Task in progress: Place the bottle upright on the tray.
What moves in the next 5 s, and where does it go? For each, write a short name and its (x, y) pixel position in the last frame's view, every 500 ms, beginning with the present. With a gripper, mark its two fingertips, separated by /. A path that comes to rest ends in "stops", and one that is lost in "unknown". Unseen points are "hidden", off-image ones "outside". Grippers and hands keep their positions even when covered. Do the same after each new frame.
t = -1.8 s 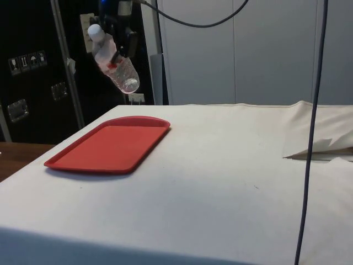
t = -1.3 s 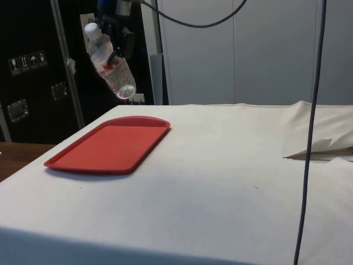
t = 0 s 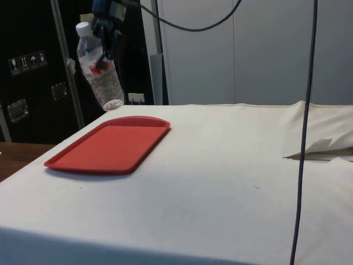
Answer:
clear plastic bottle: (100, 70) (98, 72) (96, 74) (97, 77) (103, 81) (105, 87) (107, 94) (109, 100) (111, 105) (111, 108) (112, 110)
black two-finger gripper: (90, 57)/(98, 68) (89, 58)/(96, 69) (87, 59)/(94, 70) (89, 62)/(96, 72) (97, 67)/(103, 77) (99, 73)/(105, 83) (101, 81)/(107, 90) (103, 87)/(109, 96) (104, 92)/(110, 101) (105, 96)/(111, 104) (105, 97)/(112, 106)

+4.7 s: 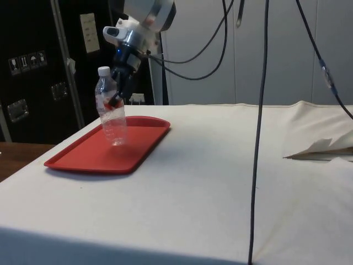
clear plastic bottle: (111, 110) (112, 110) (112, 111) (112, 111) (110, 112) (108, 113) (108, 113) (108, 114) (106, 115) (104, 116) (104, 117)
black two-finger gripper: (105, 97)/(111, 105) (106, 98)/(112, 106) (106, 98)/(112, 106) (106, 98)/(112, 106) (104, 99)/(110, 107) (102, 99)/(108, 107) (102, 100)/(108, 108) (101, 100)/(108, 108) (100, 102)/(106, 110) (95, 102)/(110, 111) (93, 102)/(114, 112)

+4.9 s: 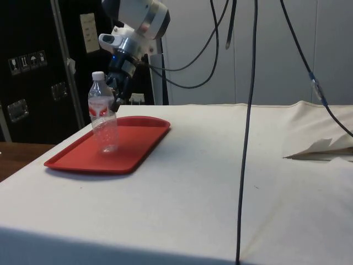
black two-finger gripper: (93, 102)/(114, 112) (93, 102)/(114, 112) (93, 102)/(114, 112) (93, 102)/(114, 112) (92, 96)/(113, 106) (93, 88)/(114, 97) (94, 79)/(116, 87) (95, 71)/(117, 79) (96, 63)/(118, 71) (97, 57)/(121, 63) (100, 52)/(125, 56)

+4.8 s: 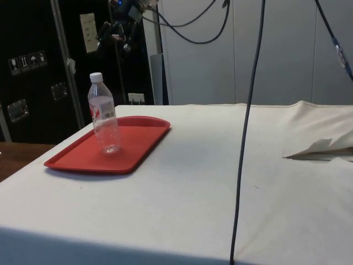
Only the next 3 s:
black two-finger gripper: (99, 54)/(123, 58) (102, 50)/(127, 54) (107, 47)/(134, 50) (114, 45)/(142, 46) (122, 43)/(151, 43) (128, 41)/(159, 40) (133, 39)/(165, 39)

